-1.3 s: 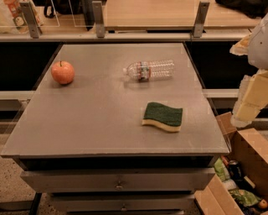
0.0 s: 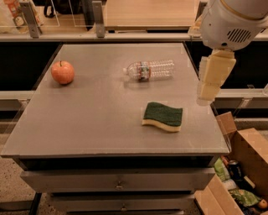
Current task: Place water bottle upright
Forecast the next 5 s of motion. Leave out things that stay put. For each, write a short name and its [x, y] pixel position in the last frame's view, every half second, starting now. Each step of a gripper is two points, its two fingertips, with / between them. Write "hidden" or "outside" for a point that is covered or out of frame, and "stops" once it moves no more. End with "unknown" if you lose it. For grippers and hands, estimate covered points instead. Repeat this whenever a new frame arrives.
robot gripper: [204, 104]/[200, 83] [193, 97]/[189, 76] [180, 87]/[175, 68] [170, 79]/[164, 61] [161, 73]/[156, 57] [156, 77]/[152, 61] [152, 83]/[149, 66] [149, 86]/[146, 68] [145, 86]/[143, 68] [142, 81]/[140, 67] [140, 79]/[139, 67]

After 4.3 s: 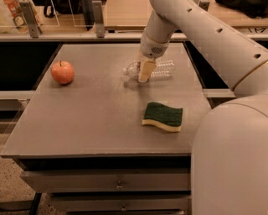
clear plastic water bottle: [150, 70] [149, 71] [147, 66] [145, 60] [144, 50] [140, 47] [136, 45] [137, 48] [139, 54] [140, 62] [139, 64]
robot gripper: [142, 81]/[140, 67] [141, 79]/[139, 67] [138, 73]/[136, 60] [135, 65]/[133, 50] [134, 53]/[133, 35] [131, 50]/[132, 32] [129, 47]/[131, 29] [130, 49]/[135, 32] [133, 54]/[138, 40] [135, 60]/[141, 48] [136, 62]/[142, 51]

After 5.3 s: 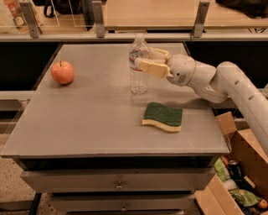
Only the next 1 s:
robot gripper: [136, 62]/[142, 52] [138, 66]/[146, 47] [144, 79]/[154, 38]

